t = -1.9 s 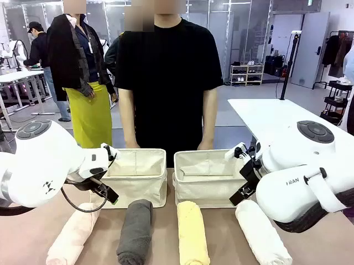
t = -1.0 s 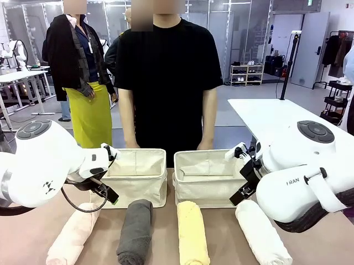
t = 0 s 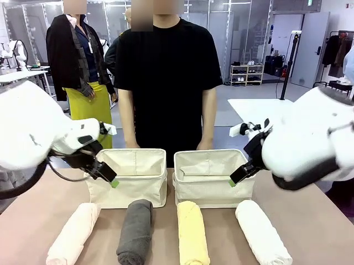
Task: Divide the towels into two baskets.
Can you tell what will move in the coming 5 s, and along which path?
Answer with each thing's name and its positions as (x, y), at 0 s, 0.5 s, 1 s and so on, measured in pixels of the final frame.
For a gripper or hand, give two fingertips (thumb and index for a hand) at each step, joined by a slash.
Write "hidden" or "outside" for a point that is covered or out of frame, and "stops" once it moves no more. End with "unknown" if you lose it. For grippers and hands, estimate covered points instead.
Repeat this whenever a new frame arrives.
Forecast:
hand on the right: (196, 155)/(200, 163) (196, 155)/(200, 163) (196, 155)/(200, 163) (196, 155)/(200, 163) (196, 155)/(200, 162) (197, 142)/(200, 145) (211, 138)/(216, 148) (209, 143)/(215, 153) (208, 144)/(215, 155) (207, 141)/(214, 153) (204, 140)/(211, 152)
robot's left gripper: (115, 185)/(98, 177) (79, 166)/(75, 172) (6, 159)/(11, 175) outside outside outside stops
robot's right gripper: (250, 174)/(232, 183) (266, 167)/(257, 161) (327, 166)/(331, 147) outside outside outside outside outside outside outside (349, 198)/(330, 183)

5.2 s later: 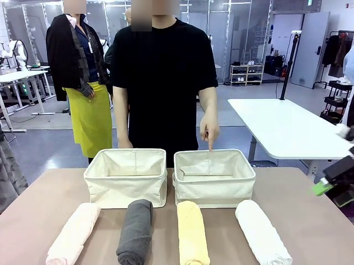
white rolled towel: (263, 234) (263, 234) (263, 234) (263, 234) (263, 234) (263, 234) (263, 235) (263, 234) (262, 233) (277, 224) (271, 187)
robot's right gripper: (335, 203)/(314, 192) (304, 209)/(281, 205) (281, 205)/(255, 202) (278, 217)/(251, 215) (274, 227)/(247, 225) (270, 235)/(244, 235) (263, 237)/(250, 237) (262, 236)/(251, 235) (262, 234)/(250, 235) (273, 222)/(265, 228) (269, 187)/(264, 197)

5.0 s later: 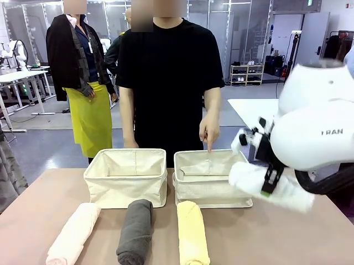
white rolled towel: (271, 187) (252, 177) (233, 167) (217, 159) (215, 164) (211, 169) (210, 172) (210, 175) stops
hand on the right: (201, 140)/(210, 153) (201, 140)/(209, 153) (201, 140)/(209, 153) (201, 140)/(209, 153) (199, 144)/(206, 154) (198, 152)/(202, 160) (197, 154)/(201, 162) stops
robot's right gripper: (269, 187)/(264, 197) (230, 149)/(230, 159) (217, 155)/(218, 163) (216, 157)/(217, 166) (212, 163)/(213, 171) (209, 157)/(212, 172) (210, 155)/(213, 172) (210, 156)/(213, 172) (210, 156)/(213, 172) (212, 153)/(214, 169) (238, 151)/(234, 162)

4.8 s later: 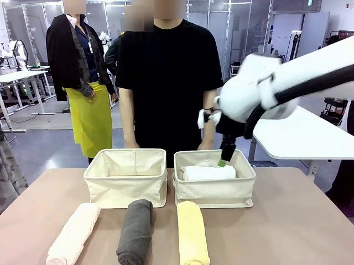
hand on the right: (197, 155)/(201, 163) (197, 155)/(201, 163) (197, 155)/(201, 163) (197, 155)/(201, 163) (197, 155)/(201, 163) (196, 148)/(197, 155) (203, 145)/(206, 154) (207, 146)/(214, 158) (206, 146)/(213, 158) (203, 144)/(210, 156) (202, 143)/(209, 156)
robot's right gripper: (222, 149)/(221, 164) (266, 166)/(264, 168) (336, 190)/(349, 178) outside outside outside outside outside outside (335, 204)/(326, 185) (264, 202)/(244, 189)

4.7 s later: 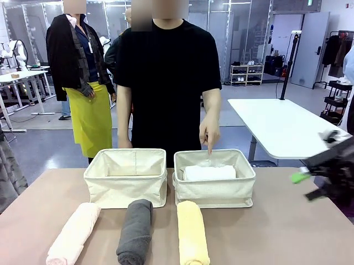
yellow rolled towel: (192, 235) (192, 235) (192, 235) (192, 235) (192, 235) (193, 236) (195, 236) (201, 227) (214, 194) (220, 178) (219, 174)
robot's right gripper: (303, 199)/(289, 181) (247, 206)/(225, 196) (225, 212)/(198, 208) (219, 223)/(191, 223) (208, 229)/(180, 229) (202, 234)/(178, 233) (196, 235)/(184, 234) (201, 230)/(188, 232) (214, 185)/(206, 193) (215, 176)/(211, 185) (214, 172)/(210, 181)

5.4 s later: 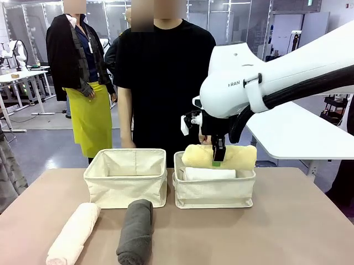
yellow rolled towel: (219, 157) (215, 159) (214, 167) hidden hidden hidden hidden hidden hidden hidden hidden
hand on the right: (201, 142)/(208, 152) (200, 145)/(206, 154) (198, 155)/(202, 162) stops
robot's right gripper: (214, 156)/(215, 165) (209, 159)/(211, 166) (208, 163)/(212, 174) (207, 162)/(211, 175) (207, 159)/(211, 174) (207, 160)/(211, 175) (206, 160)/(210, 175) (214, 150)/(215, 166) (264, 163)/(261, 171) (345, 175)/(342, 166) outside

